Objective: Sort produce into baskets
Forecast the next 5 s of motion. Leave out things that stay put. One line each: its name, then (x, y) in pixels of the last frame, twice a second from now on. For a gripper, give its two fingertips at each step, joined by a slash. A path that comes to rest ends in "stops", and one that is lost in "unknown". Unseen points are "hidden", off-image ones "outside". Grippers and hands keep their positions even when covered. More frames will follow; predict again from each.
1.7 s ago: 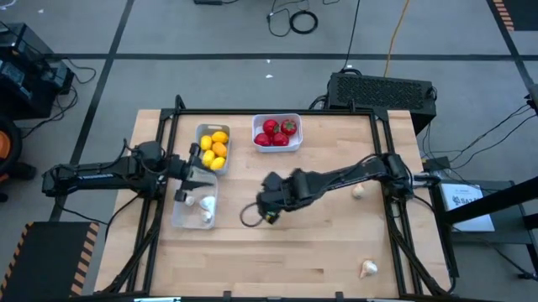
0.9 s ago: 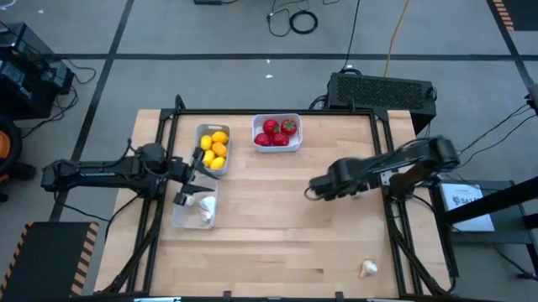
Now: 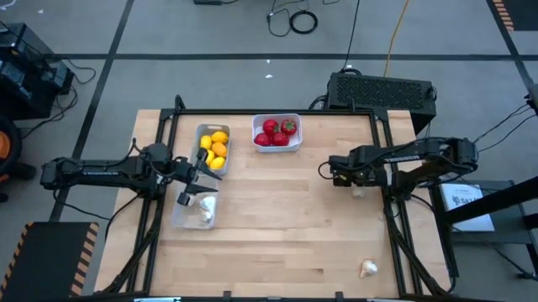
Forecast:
white garlic bulb: (358, 191) (325, 190) (292, 189) (259, 188) (238, 189) (217, 190) (196, 191) (201, 186) stops
robot's left gripper: (222, 180)/(218, 190) (222, 180)/(218, 190) (222, 180)/(218, 190) (223, 186)/(218, 195) (228, 191)/(224, 200) (212, 151)/(214, 160) (205, 143)/(209, 152) (206, 144)/(210, 153) (209, 148)/(212, 157) (213, 158)/(214, 167) (214, 165)/(215, 174)
robot's right gripper: (352, 185)/(363, 185) (353, 186)/(356, 186) (305, 167)/(305, 167) (256, 178)/(257, 178) (225, 195)/(225, 195) (199, 199)/(199, 198) (192, 186)/(192, 186) (192, 181)/(195, 177) (214, 200)/(217, 192) (274, 242)/(278, 232) (323, 277)/(330, 267)

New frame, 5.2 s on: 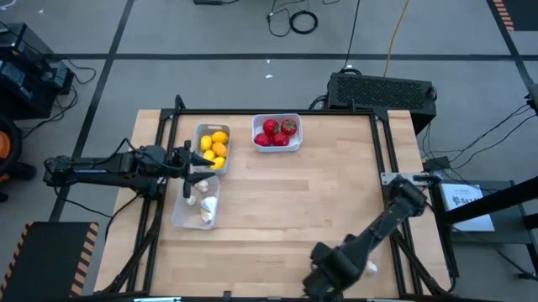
white garlic bulb: (368, 268) hidden hidden hidden hidden hidden hidden hidden hidden (219, 192) (190, 198)
robot's left gripper: (216, 165)/(216, 174) (224, 183)/(222, 192) (227, 196)/(223, 205) (227, 195)/(224, 205) (227, 195)/(224, 205) (227, 195)/(224, 204) (227, 194)/(224, 203) (227, 192)/(225, 202) (227, 191)/(225, 201) (221, 156)/(224, 166) (222, 150)/(224, 159)
robot's right gripper: (338, 277)/(345, 265) (364, 273)/(360, 259) (366, 277)/(358, 264) (366, 281)/(358, 268) (372, 278)/(364, 265) (370, 270)/(366, 264) (368, 259)/(367, 256) (327, 242)/(327, 239) (256, 206)/(256, 204) (218, 189)/(219, 186) (185, 197)/(186, 192)

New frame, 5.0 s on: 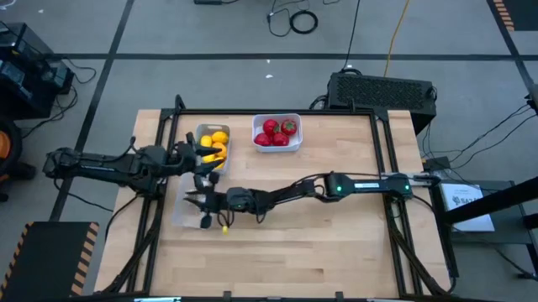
white garlic bulb: (190, 198) (190, 215) (191, 218) (191, 221) stops
robot's left gripper: (222, 150)/(224, 159) (220, 151)/(222, 160) (216, 155)/(217, 163) (219, 160)/(221, 169) (222, 162)/(224, 171) (224, 170)/(224, 179) (222, 186)/(220, 195) (222, 184)/(220, 193) (219, 181)/(217, 190) stops
robot's right gripper: (185, 197)/(186, 192) (184, 205)/(187, 190) (234, 218)/(235, 207) (230, 198)/(230, 198) (230, 185)/(230, 185) (272, 182)/(272, 182) (295, 195)/(295, 195) (307, 193)/(307, 193) (313, 192)/(313, 192) (323, 191)/(323, 191) (334, 188)/(334, 188)

